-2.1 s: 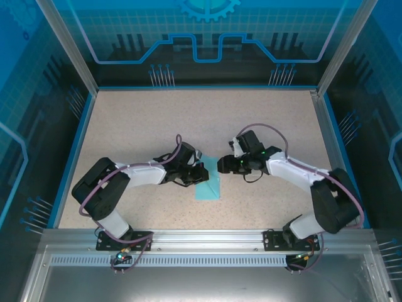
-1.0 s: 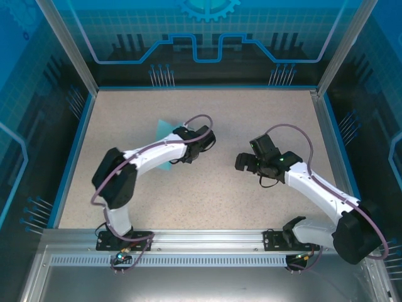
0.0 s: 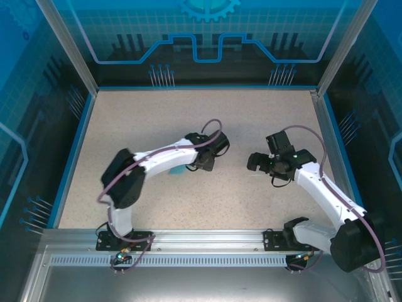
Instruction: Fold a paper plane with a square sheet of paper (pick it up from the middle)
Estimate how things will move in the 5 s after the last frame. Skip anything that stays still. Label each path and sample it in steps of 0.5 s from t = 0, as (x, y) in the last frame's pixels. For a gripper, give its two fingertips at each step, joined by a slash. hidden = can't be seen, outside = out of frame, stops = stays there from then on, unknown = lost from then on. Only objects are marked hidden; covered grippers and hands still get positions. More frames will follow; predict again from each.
light blue paper sheet: (184, 157) (188, 162) (188, 162) (189, 163) (207, 172) stops
robot's left gripper: (194, 161)/(205, 164) (166, 159)/(185, 153) (140, 172)/(158, 159) (144, 171)/(162, 159) (162, 169)/(177, 161) (198, 167)/(203, 165) (202, 169)/(206, 168) (199, 171)/(203, 170) stops
robot's right gripper: (252, 165)/(274, 171) (215, 159)/(228, 159) (173, 164)/(180, 163) (178, 171)/(185, 169) (198, 181)/(207, 178) (219, 183)/(231, 187) (215, 183)/(226, 188) (211, 188)/(222, 192) (209, 189)/(219, 193) (207, 186)/(214, 189) (217, 192)/(217, 192)

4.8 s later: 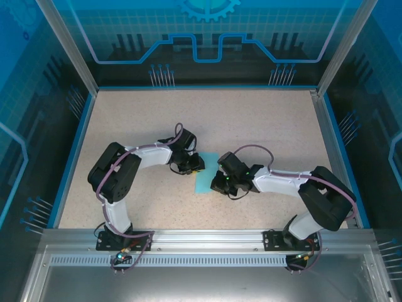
robot's left gripper: (199, 171)/(203, 170) (201, 168)/(205, 166) (197, 176)/(201, 174) (198, 174)/(201, 173) (197, 175)/(201, 173) (197, 175)/(201, 174) (197, 175)/(201, 174) (198, 175)/(201, 174) (198, 175)/(201, 174) (193, 166)/(198, 165) (186, 165)/(190, 162)
robot's right gripper: (213, 188)/(214, 188) (219, 197)/(219, 197) (217, 195)/(219, 196) (210, 188)/(211, 188) (206, 185)/(207, 186) (206, 185)/(207, 185) (206, 186)/(207, 187) (206, 186)/(207, 187) (205, 187)/(206, 187) (200, 185)/(206, 187) (199, 185)/(206, 187)

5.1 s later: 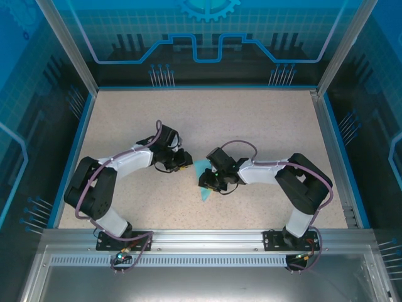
robot's left gripper: (187, 166)/(191, 164) (197, 176)/(199, 175) (200, 181)/(200, 181) (200, 185)/(200, 185) stops
robot's right gripper: (201, 185)/(206, 187) (205, 187)/(206, 187) (205, 187)/(206, 187) (205, 187)/(206, 187) (204, 188)/(205, 188) (202, 197)/(203, 197) (201, 197)/(202, 197) (202, 199)/(203, 199) (208, 186)/(209, 186) (211, 187)/(212, 188) (212, 181)/(213, 181)

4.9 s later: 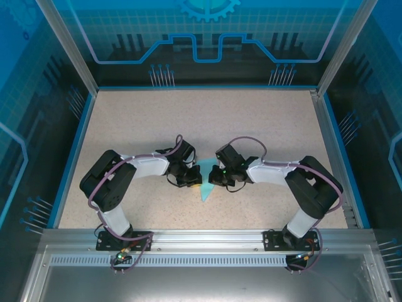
robot's left gripper: (200, 184)/(200, 184) (200, 184)/(200, 184) (200, 184)/(200, 184) (200, 184)/(200, 184) (200, 184)/(200, 184) (200, 176)/(202, 176) (203, 191)/(203, 191) (202, 195)/(202, 195) (199, 196)/(199, 196) stops
robot's right gripper: (210, 181)/(211, 181) (213, 181)/(214, 181) (214, 179)/(215, 179) (225, 173)/(225, 173) (211, 180)/(211, 180) (209, 181)/(210, 182) (209, 181)/(210, 182) (209, 181)/(210, 182) (209, 181)/(210, 182) (208, 182)/(208, 183) (201, 187)/(202, 187)

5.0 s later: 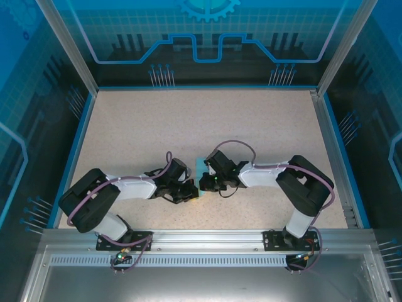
robot's left gripper: (198, 197)/(198, 197) (197, 197)/(197, 197) (197, 198)/(197, 198) (197, 197)/(197, 197) (197, 198)/(197, 198) (193, 202)/(193, 202) (197, 197)/(197, 197) (196, 198)/(196, 198) (196, 197)/(196, 197) (200, 183)/(203, 182) (197, 180)/(197, 180)
robot's right gripper: (201, 187)/(202, 187) (201, 188)/(202, 188) (218, 176)/(219, 176) (206, 183)/(207, 183) (201, 188)/(202, 188) (202, 188)/(202, 188) (202, 188)/(202, 188) (203, 187)/(203, 187) (218, 172)/(220, 172) (219, 169)/(228, 172) (213, 177)/(222, 181)

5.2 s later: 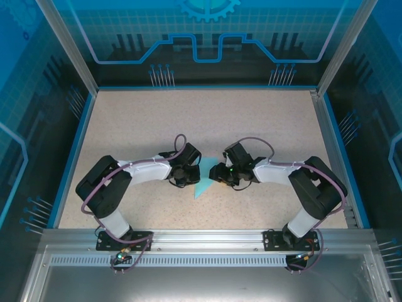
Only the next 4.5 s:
light blue paper sheet: (207, 174) (207, 174) (207, 167) (211, 163) (214, 168) (216, 173) stops
robot's left gripper: (195, 181)/(195, 181) (194, 181)/(194, 181) (188, 176)/(195, 175) (181, 166)/(194, 165) (188, 173)/(200, 176) (199, 178)/(208, 185) (206, 181)/(211, 186) (205, 181)/(208, 184) stops
robot's right gripper: (211, 177)/(218, 180) (209, 178)/(213, 180) (213, 172)/(213, 172) (213, 161)/(213, 161) (216, 172)/(216, 172) (217, 173)/(217, 173) (216, 174)/(216, 174) (217, 175)/(217, 175) (214, 173)/(219, 178) (218, 172)/(227, 177)

